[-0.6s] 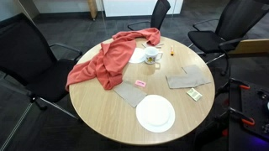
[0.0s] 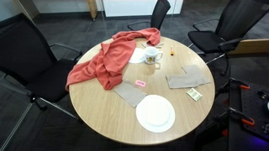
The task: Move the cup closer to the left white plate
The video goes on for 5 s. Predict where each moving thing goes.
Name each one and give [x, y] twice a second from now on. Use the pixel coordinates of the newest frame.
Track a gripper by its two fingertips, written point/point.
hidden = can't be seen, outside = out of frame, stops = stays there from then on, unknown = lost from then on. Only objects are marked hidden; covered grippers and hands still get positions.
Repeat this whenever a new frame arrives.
gripper: outside outside outside/[255, 10] [220, 5]/[218, 15] [214, 8]/[212, 18] [208, 11]/[206, 21] [185, 28]/[184, 37] [168, 36]/[169, 45] [163, 41]/[165, 50] [161, 43]/[163, 52] [156, 45]/[158, 54]

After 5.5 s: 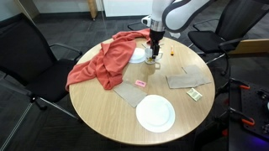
white mug with cartoon print: [152, 55] [152, 55] [151, 56] [149, 57] [147, 59] [147, 62] [157, 70] [162, 76] [161, 78] [159, 80] [159, 81]
gripper: [152, 49]/[153, 58] [150, 53]/[152, 62] [150, 58]/[151, 64] [151, 59]/[151, 60] [149, 60]/[150, 62] [146, 66]/[146, 67] [155, 77]/[155, 79] [162, 83]/[162, 85] [158, 83]/[158, 85] [156, 85]/[156, 87] [157, 86]/[157, 88]

